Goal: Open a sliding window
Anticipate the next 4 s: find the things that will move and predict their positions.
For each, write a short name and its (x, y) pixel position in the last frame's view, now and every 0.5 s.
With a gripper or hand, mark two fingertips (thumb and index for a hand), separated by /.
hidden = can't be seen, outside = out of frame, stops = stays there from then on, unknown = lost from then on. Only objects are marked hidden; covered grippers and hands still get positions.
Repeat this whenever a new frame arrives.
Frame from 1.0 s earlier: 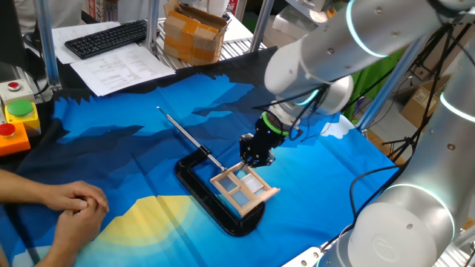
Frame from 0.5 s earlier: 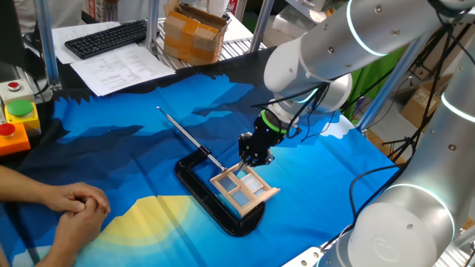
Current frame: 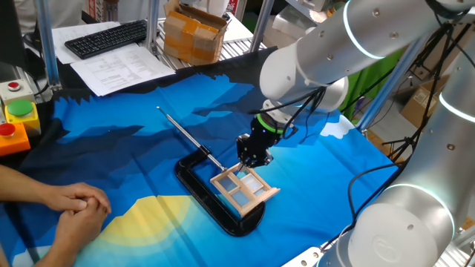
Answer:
hand on the left: (87, 204)/(109, 212) (85, 206)/(106, 215) (82, 207)/(102, 218) stops
hand on the right: (77, 203)/(90, 197) (75, 205)/(85, 199) (73, 205)/(81, 201) stops
gripper: (240, 170)/(240, 170) (240, 172)/(240, 172) (239, 175)/(239, 175) (240, 177)/(240, 177) (240, 178)/(240, 178) (242, 180)/(242, 180) (243, 182)/(243, 182) (243, 182)/(243, 182) (245, 176)/(245, 176)

